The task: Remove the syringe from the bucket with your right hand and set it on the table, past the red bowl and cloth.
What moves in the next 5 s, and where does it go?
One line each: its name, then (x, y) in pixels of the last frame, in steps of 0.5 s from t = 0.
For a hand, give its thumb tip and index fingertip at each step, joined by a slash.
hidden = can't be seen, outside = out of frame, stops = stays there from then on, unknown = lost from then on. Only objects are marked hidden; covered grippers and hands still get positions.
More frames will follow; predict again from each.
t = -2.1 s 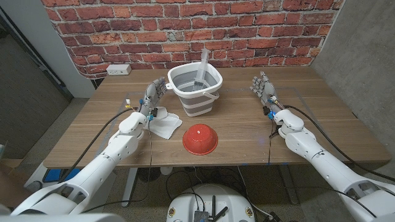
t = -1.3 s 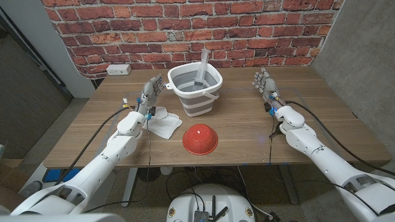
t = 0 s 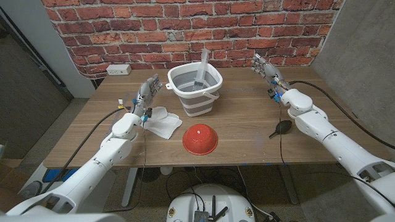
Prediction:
right robot hand: (258, 59)/(255, 54) (250, 55)/(246, 52) (244, 53)/(239, 51) (239, 54)/(233, 52) (235, 55)/(229, 52) (229, 54)/(224, 52) (222, 54)/(216, 52) (217, 55)/(211, 53) (212, 55)/(207, 53) (209, 54)/(203, 52) (206, 54)/(201, 52)

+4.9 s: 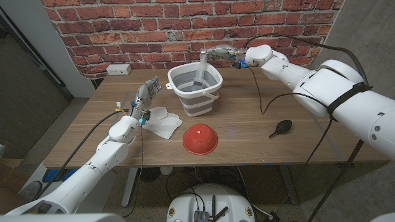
robot's right hand: (203, 53) (202, 56) (204, 59) (203, 61) (205, 62) (205, 59) (205, 59) (206, 57) (206, 56) (205, 55) (206, 51)

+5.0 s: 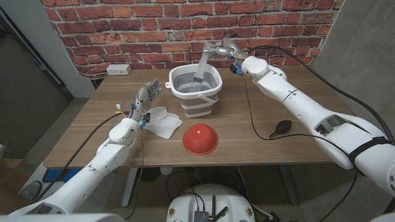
large clear syringe: (200, 74) (200, 69) (201, 65) (203, 60) (206, 54) (214, 47) (225, 42) (237, 39) (249, 38) (259, 37) (267, 39)
right robot hand: (209, 50)/(204, 51) (210, 45)/(206, 45) (213, 39)/(208, 39) (217, 33)/(212, 33) (222, 26)/(218, 25) (234, 20)/(229, 18) (248, 17)/(242, 15) (264, 16)/(259, 14) (279, 17)/(273, 14) (289, 16)/(283, 14) (296, 16)/(290, 14)

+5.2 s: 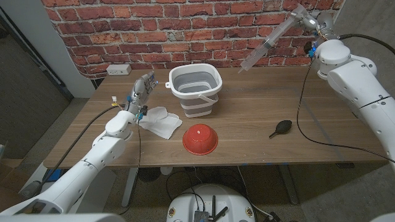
large clear syringe: (270, 41) (273, 46) (270, 55) (267, 62) (262, 70) (258, 77) (254, 83) (251, 89) (247, 94) (245, 100) (244, 104)
right robot hand: (299, 17)/(292, 14) (299, 21)/(293, 20) (294, 29)/(287, 28) (288, 37)/(281, 36) (281, 45)/(275, 44) (276, 52)/(270, 51) (272, 58)/(266, 57) (268, 64)/(262, 63) (264, 69)/(258, 69) (260, 74)/(254, 74) (257, 78)/(251, 78)

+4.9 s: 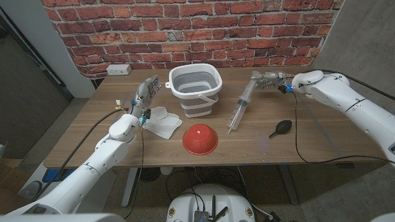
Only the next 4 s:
large clear syringe: (243, 103) (250, 107) (257, 111) (256, 114) (249, 115) (242, 116) stops
right robot hand: (257, 78)/(251, 77) (256, 81)/(251, 81) (255, 85)/(250, 84) (254, 86)/(249, 85) (253, 86)/(249, 84) (253, 86)/(248, 83) (255, 84)/(250, 81) (257, 82)/(253, 77) (260, 80)/(257, 74)

